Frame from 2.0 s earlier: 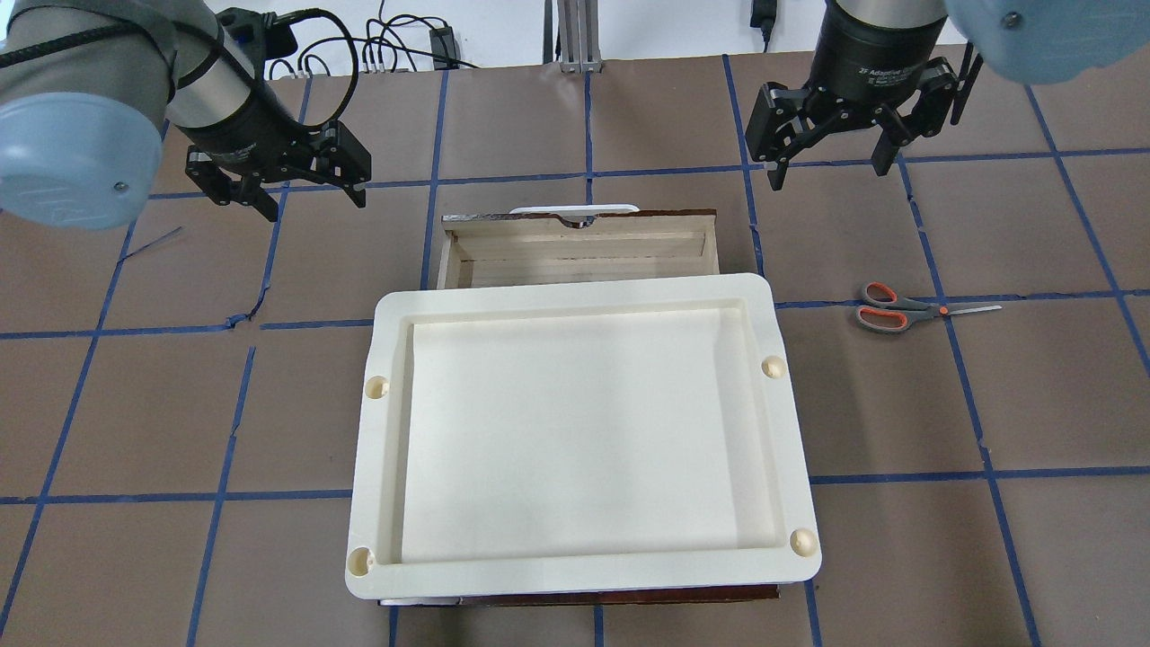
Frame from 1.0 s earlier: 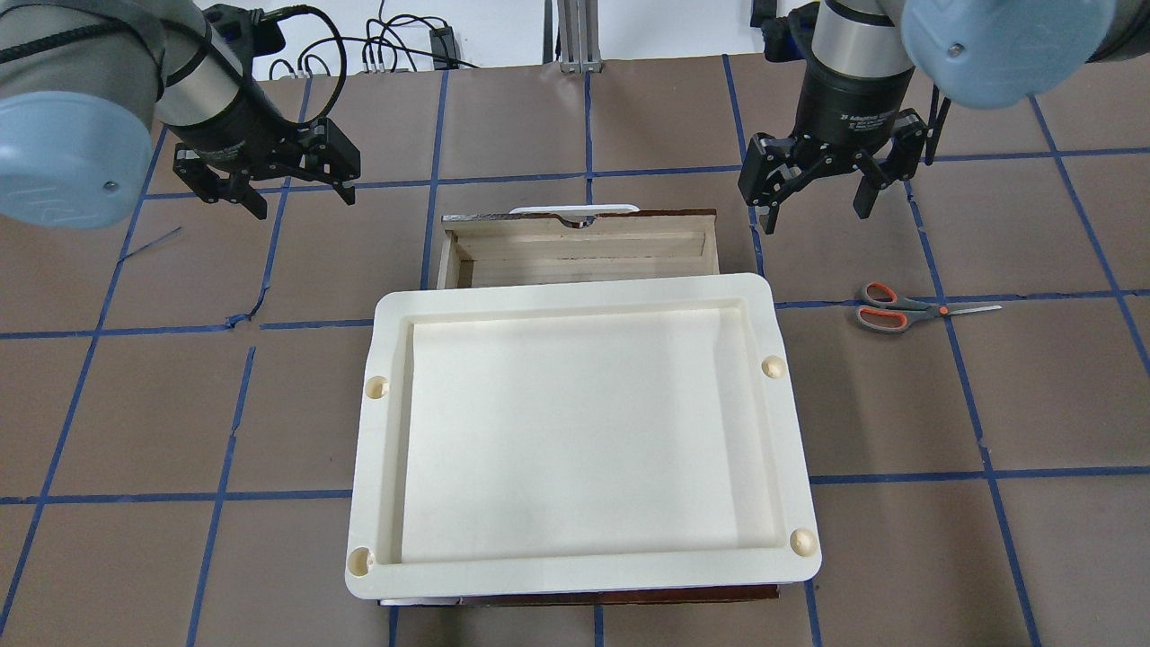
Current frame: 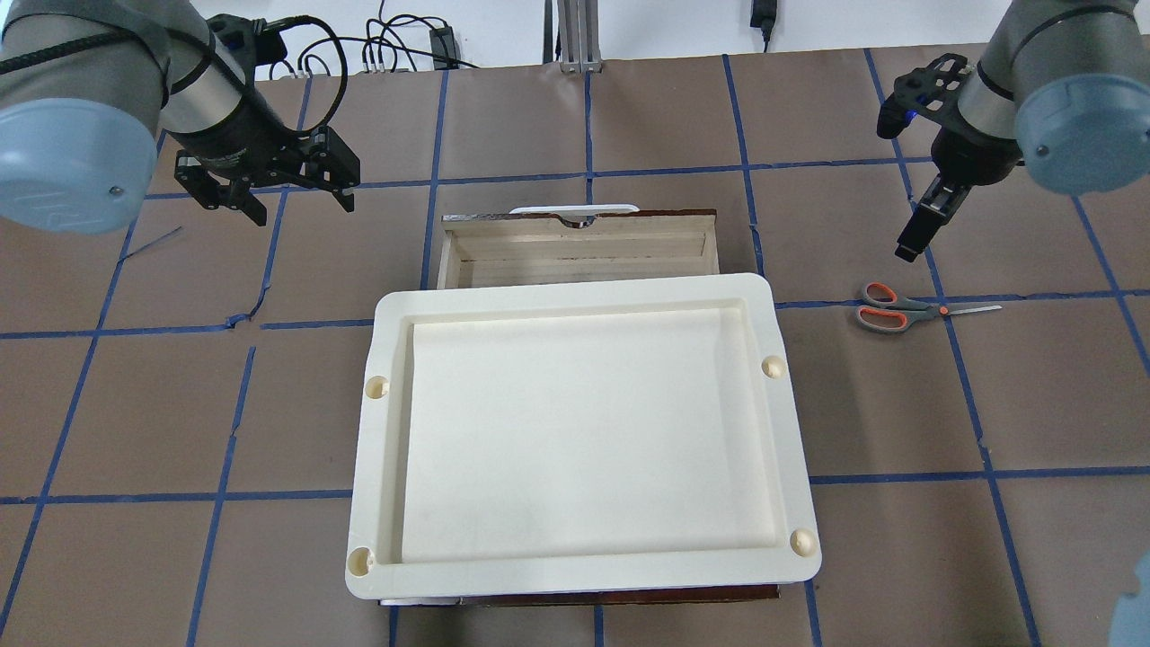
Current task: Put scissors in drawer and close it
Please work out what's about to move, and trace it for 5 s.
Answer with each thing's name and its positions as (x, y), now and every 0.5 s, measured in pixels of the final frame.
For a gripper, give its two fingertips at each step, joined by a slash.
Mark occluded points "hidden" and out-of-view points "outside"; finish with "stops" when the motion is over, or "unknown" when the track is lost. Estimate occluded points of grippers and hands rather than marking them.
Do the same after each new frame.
orange and grey scissors: (918, 309) (918, 309) (918, 309) (918, 309) (917, 304) (887, 268) (846, 219) (789, 178) (659, 192) (585, 231) (570, 252)
robot's right gripper: (906, 252)/(942, 205) (916, 282)/(926, 227) (921, 316)/(916, 259) (927, 327)/(913, 273) (921, 312)/(914, 287) (930, 274)/(925, 252) (883, 226)/(883, 202) (788, 185)/(793, 161) (647, 216)/(655, 192) (589, 244)/(595, 221) (575, 265)/(577, 242)

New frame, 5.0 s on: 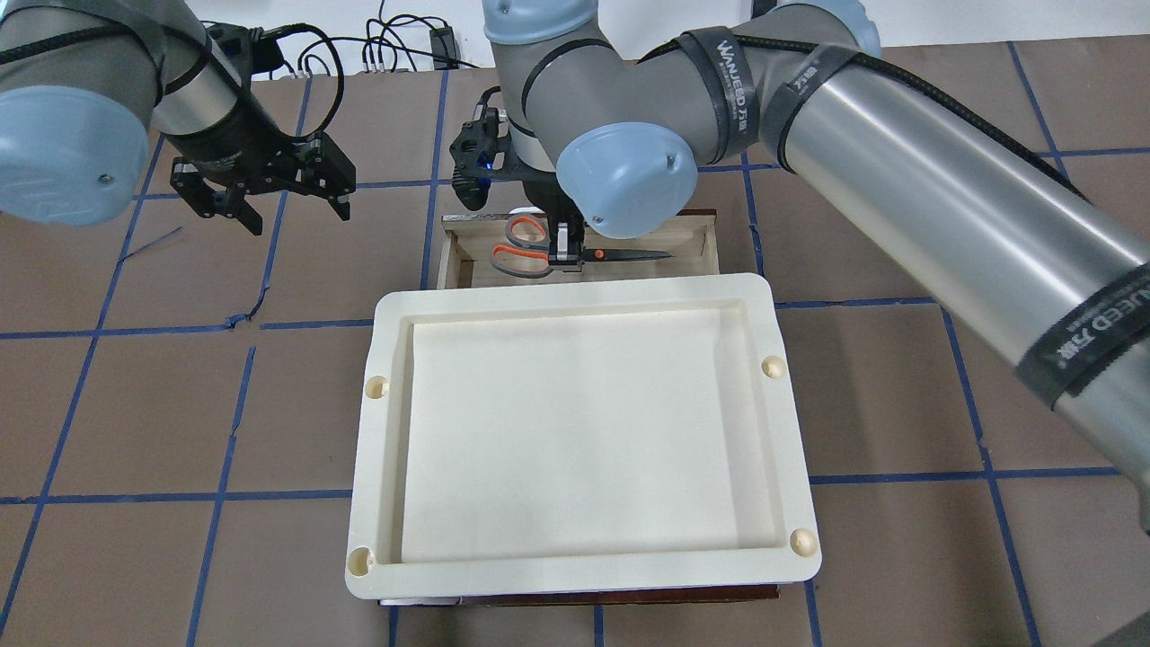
orange and grey scissors: (570, 252) (573, 263) (576, 275) (577, 286) (577, 288) (577, 288) (577, 288) (577, 288) (577, 288) (577, 288) hidden
robot's left gripper: (268, 223)/(347, 209) (258, 221)/(338, 206) (262, 207)/(341, 191) (293, 191)/(367, 171) (323, 173)/(390, 150) (360, 178)/(421, 156) (400, 205)/(459, 183) (408, 228)/(469, 206) (408, 233)/(469, 210) (406, 239)/(469, 214) (410, 248)/(475, 224)
robot's right gripper: (575, 265)/(577, 242) (577, 279)/(577, 256) (580, 291)/(580, 269) (581, 300)/(584, 276) (577, 282)/(587, 228) (687, 218)/(710, 161) (775, 205)/(838, 155) (796, 190)/(889, 168) (828, 179)/(926, 170) (813, 179)/(912, 172) (811, 177)/(911, 170)

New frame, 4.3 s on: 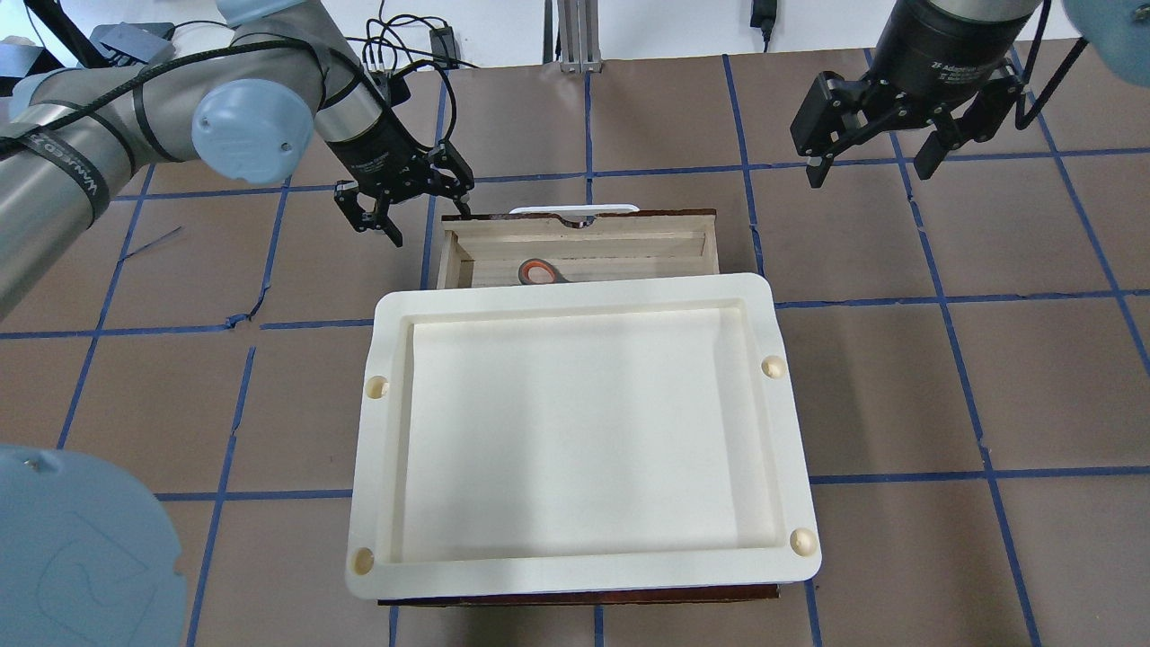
wooden drawer with white handle: (579, 261) (575, 269) (572, 277) (570, 286) (570, 298) (571, 312) (571, 331) hidden hidden hidden hidden
robot's left gripper: (406, 235)/(468, 211) (408, 242)/(472, 218) (412, 258)/(477, 234) (411, 273)/(477, 249) (409, 281)/(476, 257) (412, 293)/(481, 268) (425, 309)/(495, 286) (426, 326)/(496, 303) (425, 335)/(496, 312) stops
robot's right gripper: (817, 179)/(916, 171) (811, 179)/(910, 172) (811, 176)/(911, 170) (812, 168)/(912, 163) (812, 170)/(912, 165) (811, 172)/(910, 167) (811, 173)/(911, 167) (809, 175)/(908, 169) (809, 192)/(908, 186) (809, 204)/(908, 198) (811, 211)/(910, 205)

